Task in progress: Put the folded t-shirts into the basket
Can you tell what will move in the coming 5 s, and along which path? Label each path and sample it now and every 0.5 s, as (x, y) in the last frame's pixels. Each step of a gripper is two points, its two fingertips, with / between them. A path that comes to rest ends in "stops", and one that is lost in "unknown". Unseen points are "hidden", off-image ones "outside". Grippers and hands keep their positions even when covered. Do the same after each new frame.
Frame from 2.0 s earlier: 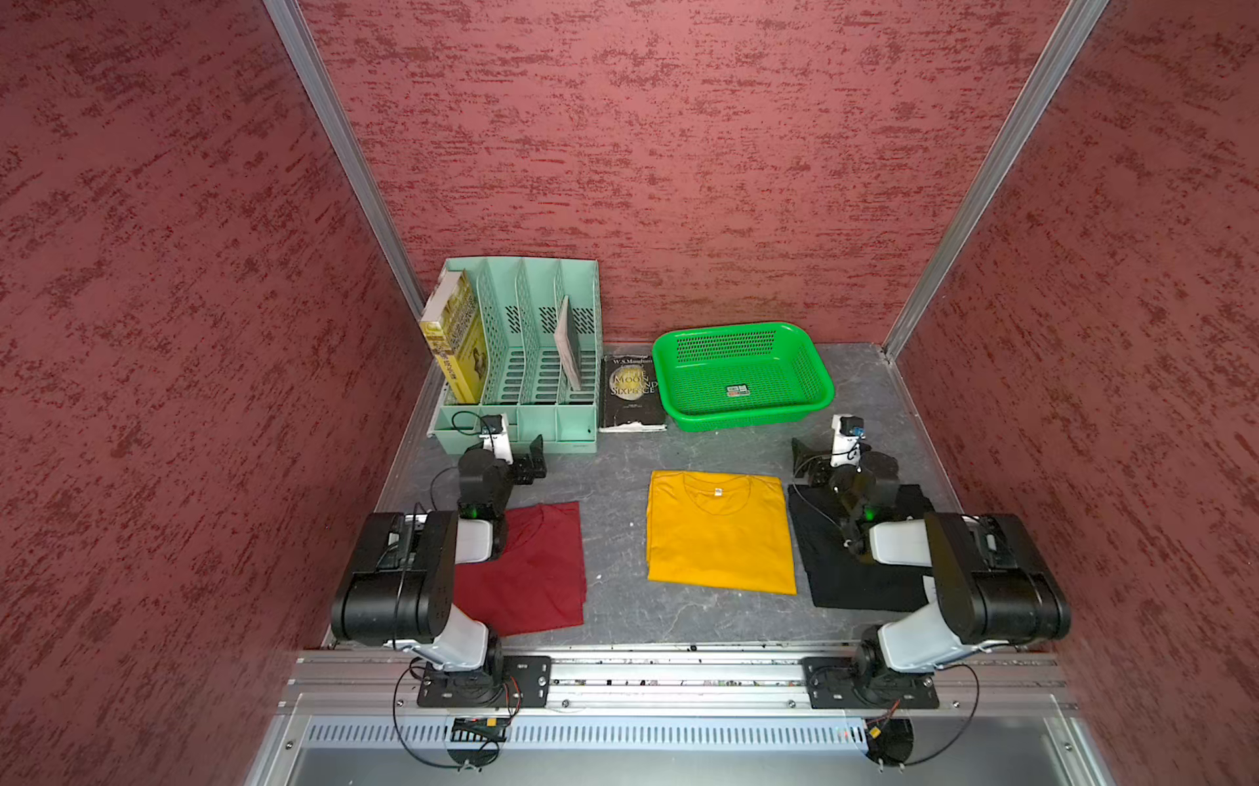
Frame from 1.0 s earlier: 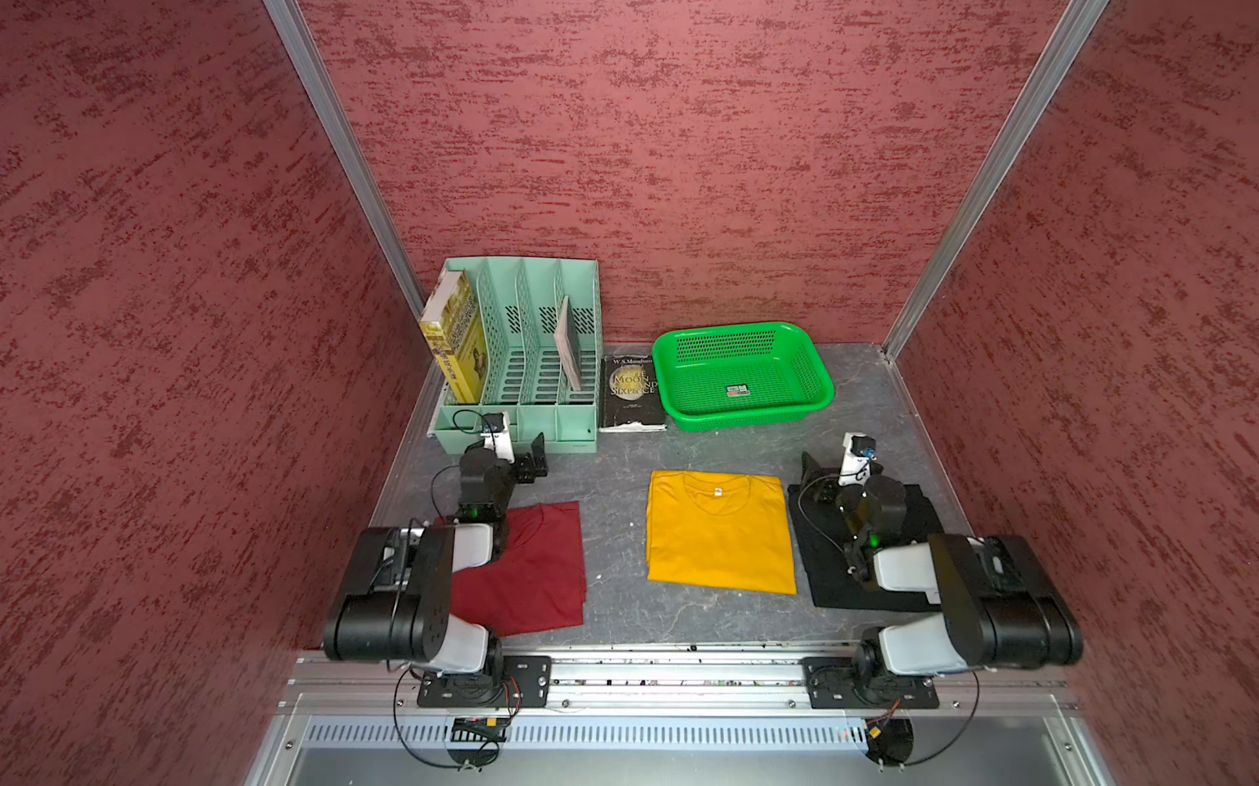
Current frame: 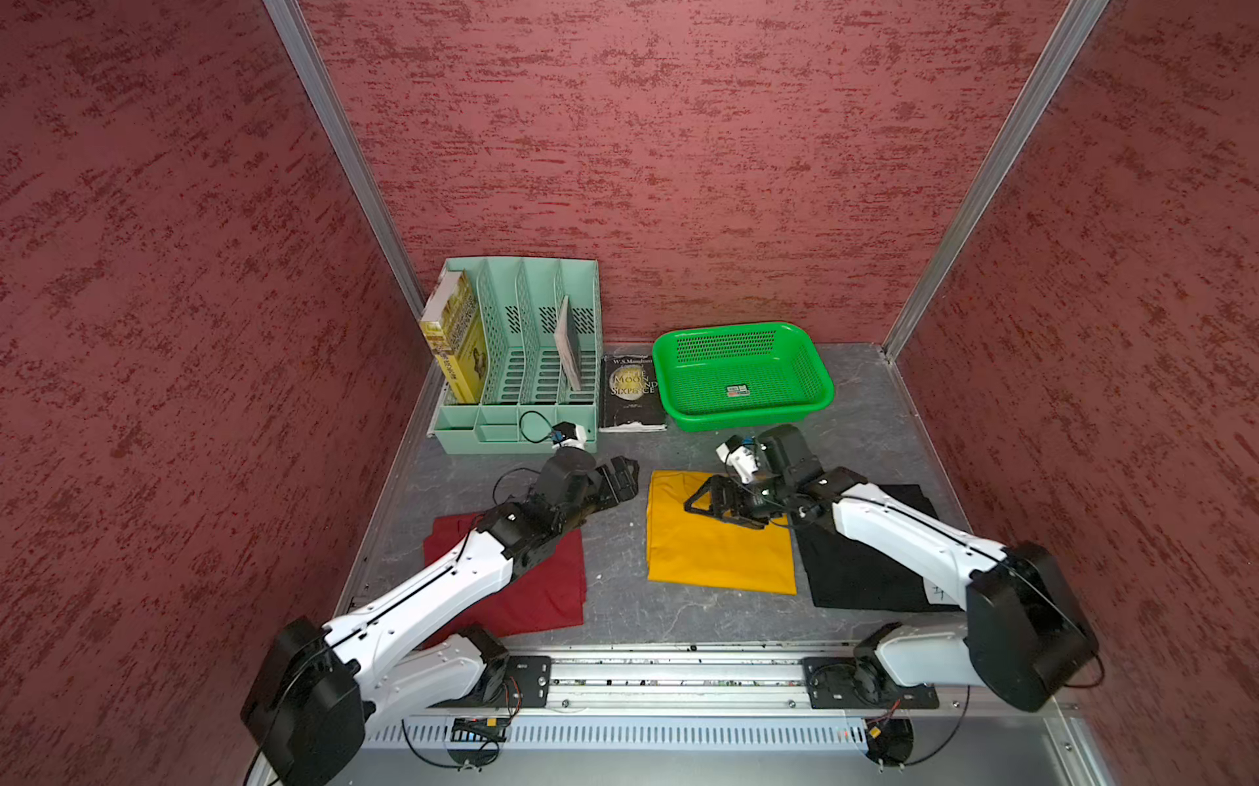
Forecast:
yellow folded t-shirt: (720, 531) (699, 543) (701, 576) (704, 577) (715, 581) (721, 586) (728, 599) (724, 595) (724, 556) (738, 510) (769, 457)
robot's left gripper: (593, 480)/(635, 466) (571, 499)/(612, 484) (593, 523)/(635, 515) (619, 531)/(659, 533) (647, 546)/(649, 546) (671, 566)/(673, 568) (686, 585)/(687, 587) (675, 572)/(676, 575) (689, 535)/(691, 538) (727, 491)/(728, 494) (744, 423)/(746, 426)
robot's right gripper: (684, 509)/(713, 517) (647, 551)/(664, 563) (656, 588)/(680, 593) (700, 517)/(746, 523) (723, 491)/(768, 511) (707, 503)/(748, 525) (716, 511)/(725, 515) (722, 502)/(723, 503) (752, 475)/(753, 476) (797, 446)/(798, 447) (831, 397)/(831, 398)

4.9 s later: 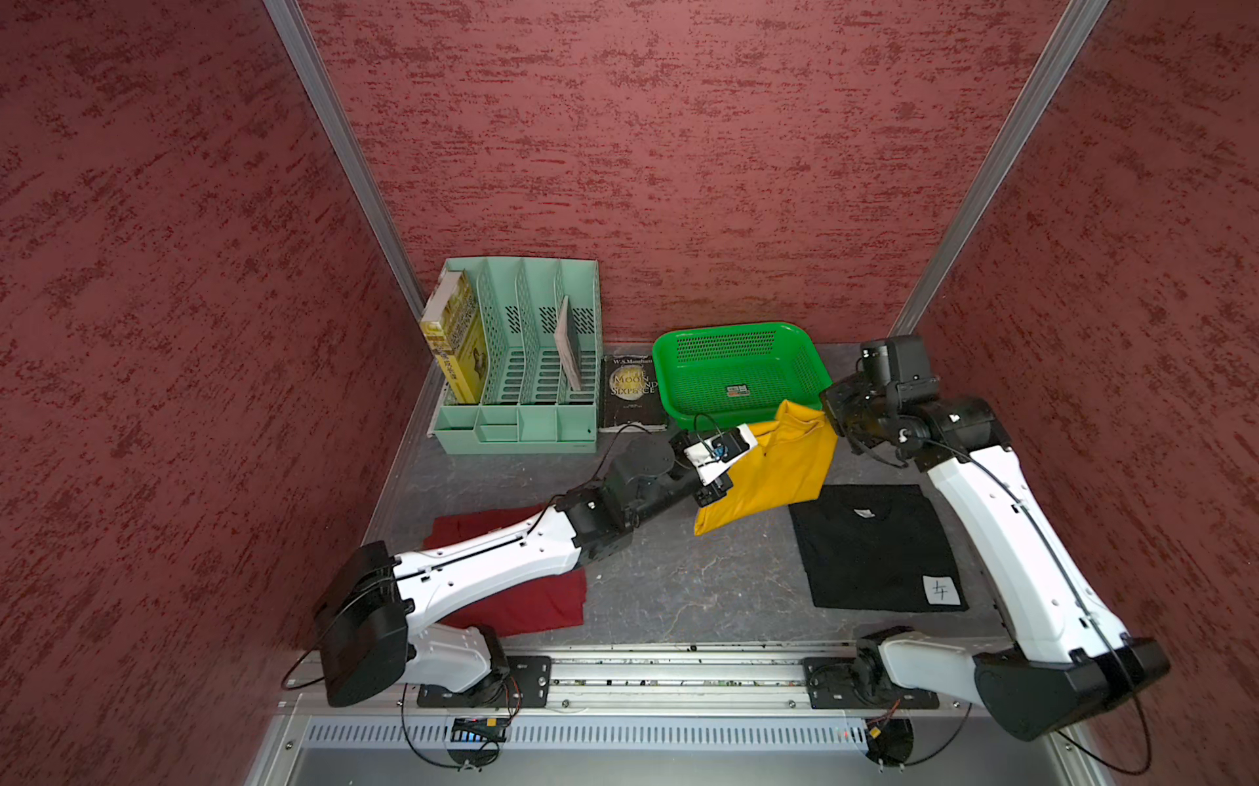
yellow folded t-shirt: (771, 466) (762, 422) (752, 422) (753, 436) (766, 461) (779, 474) (781, 461) (773, 451) (762, 455) (747, 449) (738, 445)
green plastic basket: (742, 375) (742, 375) (742, 375) (745, 385) (747, 408) (744, 428) stops
robot's left gripper: (743, 438)/(744, 441) (724, 388)/(726, 390) (703, 381)/(704, 382) (697, 414)/(699, 414) (718, 467)/(720, 468) (745, 476)/(747, 478) (753, 451)/(755, 453) (704, 426)/(706, 427) (692, 440)/(694, 441) (687, 431)/(689, 431) (689, 428)/(691, 428)
robot's right gripper: (827, 406)/(827, 407) (828, 375)/(829, 376) (792, 362)/(793, 363) (789, 395)/(790, 396) (802, 420)/(803, 421) (832, 410)/(833, 411) (854, 399)/(855, 400) (815, 386)/(816, 387) (782, 393)/(782, 394) (766, 388)/(767, 388) (763, 389)/(764, 390)

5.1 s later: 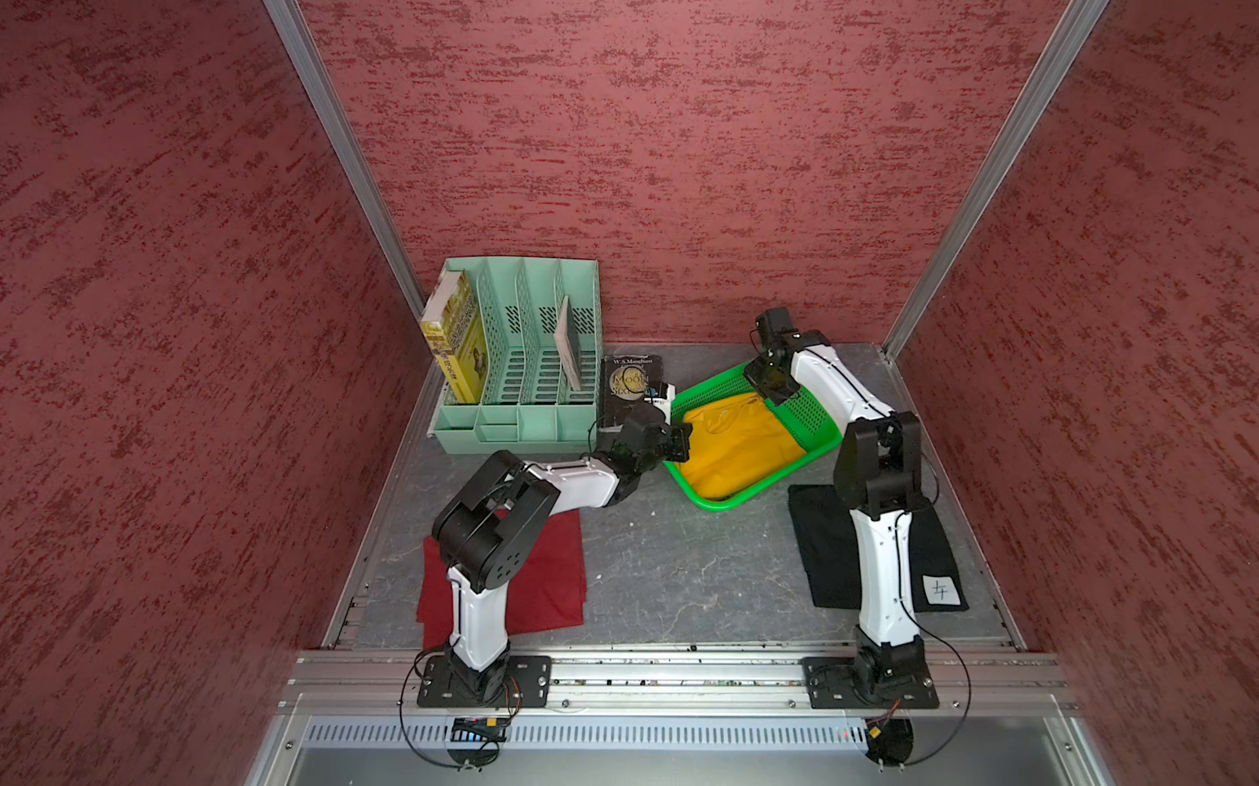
yellow folded t-shirt: (738, 446) (757, 454) (771, 452) (783, 450) (823, 439) (825, 462) (805, 458) (791, 452) (765, 446) stops
robot's left gripper: (689, 428)/(691, 428) (715, 443)/(717, 443) (733, 460)/(735, 461) (744, 460)/(746, 461) (800, 478)/(802, 480) (805, 473)/(807, 475) (749, 447)/(751, 448) (728, 450)/(730, 450) (722, 439)/(724, 439) (720, 437)/(722, 436) (706, 436)/(728, 434)
robot's right gripper: (763, 390)/(764, 390) (778, 403)/(778, 404) (801, 383)/(802, 384) (811, 393)/(812, 394) (870, 378)/(871, 379) (884, 389)/(884, 390) (823, 382)/(824, 383) (792, 388)/(793, 389) (777, 391)/(778, 392) stops

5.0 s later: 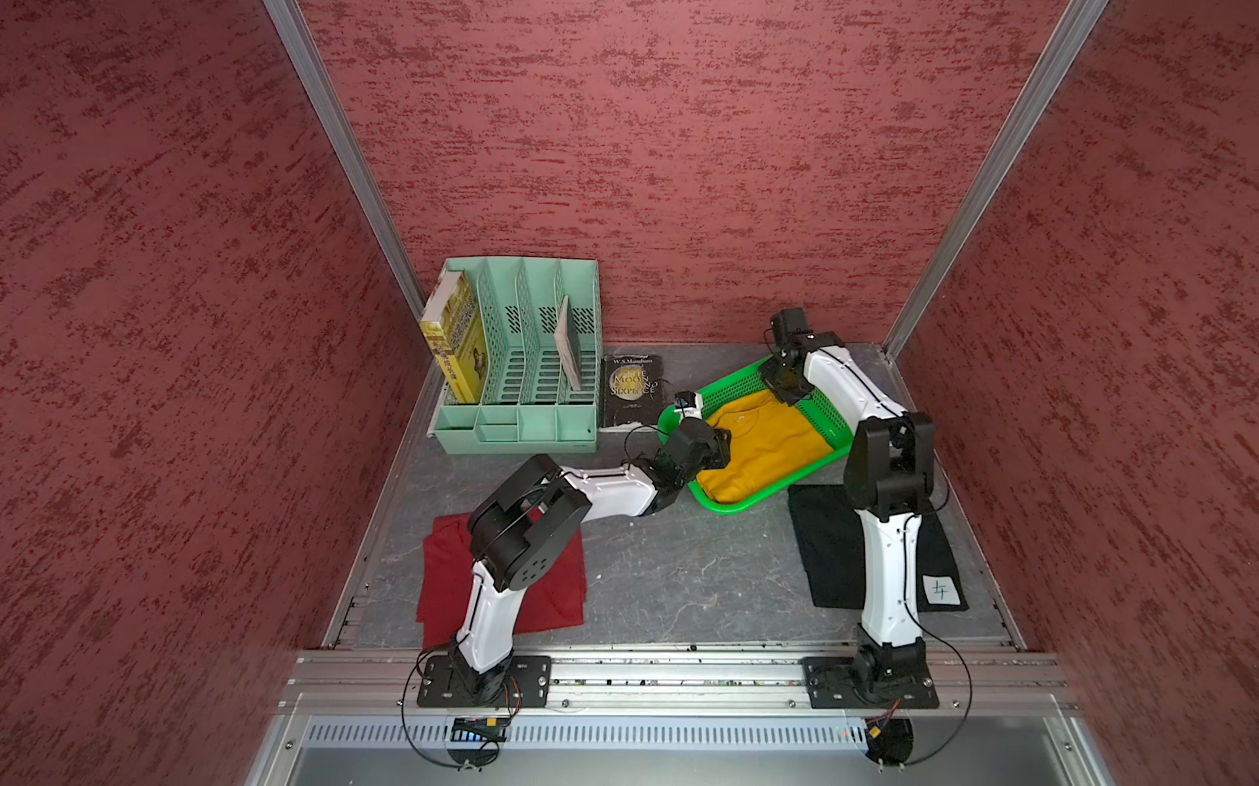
yellow folded t-shirt: (759, 446) (748, 455) (742, 458) (742, 458) (744, 458) (751, 460) (737, 467) (721, 473) (726, 469) stops
green plastic basket: (757, 434) (757, 444) (757, 444) (757, 444) (757, 444) (757, 448) (742, 455) (721, 461) (724, 456) stops
robot's left gripper: (707, 436)/(728, 434) (684, 428)/(709, 430) (649, 432)/(673, 434) (653, 449)/(674, 451) (659, 445)/(672, 446) (654, 442)/(665, 443) (633, 440)/(641, 440) (620, 446)/(626, 445) (626, 446)/(629, 446) (617, 460)/(618, 460) (637, 458)/(657, 462)
robot's right gripper: (774, 385)/(782, 394) (783, 368)/(793, 378) (744, 423)/(757, 427) (728, 457)/(739, 458) (703, 486)/(708, 486) (717, 495)/(721, 495) (687, 472)/(702, 478) (670, 472)/(674, 472) (662, 452)/(663, 452) (650, 438)/(653, 439) (752, 447)/(762, 451)

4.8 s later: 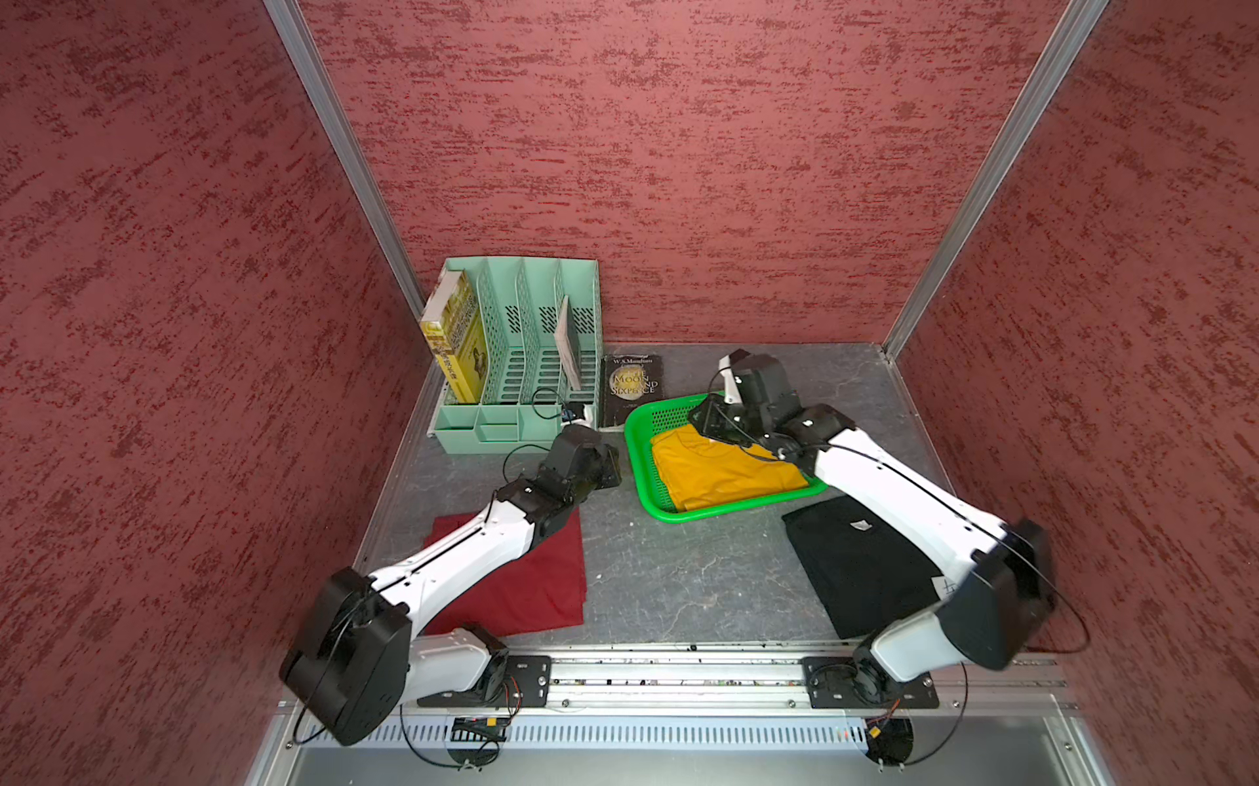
yellow folded t-shirt: (726, 462) (723, 459) (714, 440) (722, 432) stops
black folded t-shirt: (879, 562) (879, 562) (879, 562) (879, 562) (850, 565) (839, 566) (840, 566) (854, 569) (867, 573) (862, 576) (822, 534)
green plastic basket: (726, 452) (726, 452) (718, 434) (726, 424) stops
robot's left gripper: (605, 455)/(618, 453) (681, 502)/(703, 518) (718, 537)/(737, 561) (746, 548)/(771, 578) (709, 524)/(749, 549) (719, 535)/(756, 564) (727, 529)/(759, 548) (763, 559)/(765, 560) (809, 586)/(811, 590) (803, 583)/(804, 586) (771, 539)/(773, 542)
robot's right gripper: (689, 417)/(698, 420) (777, 524)/(793, 529) (773, 484)/(780, 487) (816, 500)/(828, 506) (802, 549)/(805, 550) (789, 530)/(802, 536) (831, 502)/(849, 513) (823, 494)/(862, 520) (803, 478)/(846, 498) (812, 499)/(819, 502) (842, 461)/(844, 462)

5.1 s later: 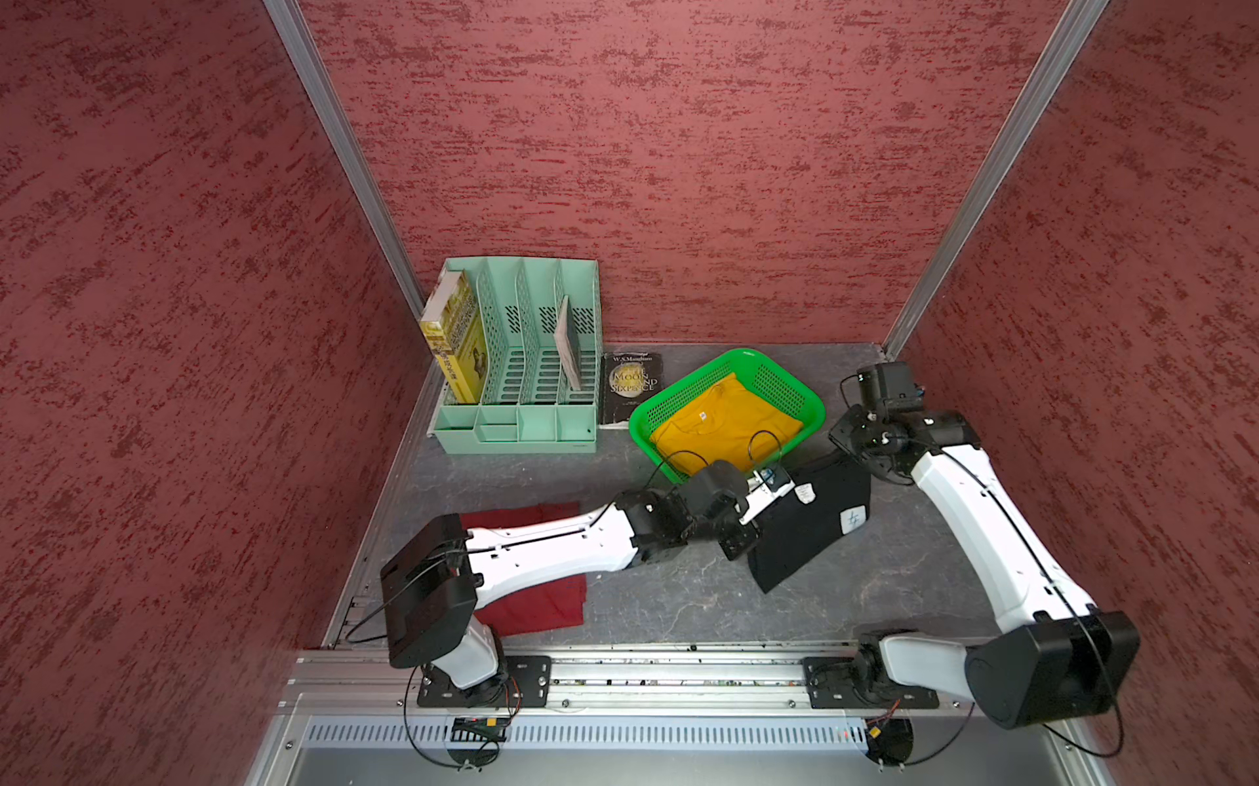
black folded t-shirt: (809, 519) (775, 452) (760, 453) (747, 446) (734, 438) stops
red folded t-shirt: (504, 572) (504, 572) (504, 572) (504, 572) (504, 572) (504, 572) (504, 572) (504, 572) (504, 572) (569, 582) (710, 580)
robot's left gripper: (766, 515)/(768, 517) (724, 451)/(727, 452) (682, 440)/(683, 442) (671, 436)/(673, 437) (668, 432)/(669, 433) (661, 410)/(683, 421) (532, 455)/(576, 439) (507, 480)/(545, 452) (511, 489)/(547, 461) (515, 500)/(554, 474) (574, 521)/(618, 517)
robot's right gripper: (846, 441)/(848, 443) (813, 379)/(815, 381) (762, 387)/(764, 389) (747, 391)/(748, 393) (736, 380)/(738, 382) (729, 345)/(749, 364) (688, 416)/(713, 422) (592, 577)/(618, 567) (564, 597)/(583, 588) (644, 603)/(646, 602) (785, 595)/(794, 598)

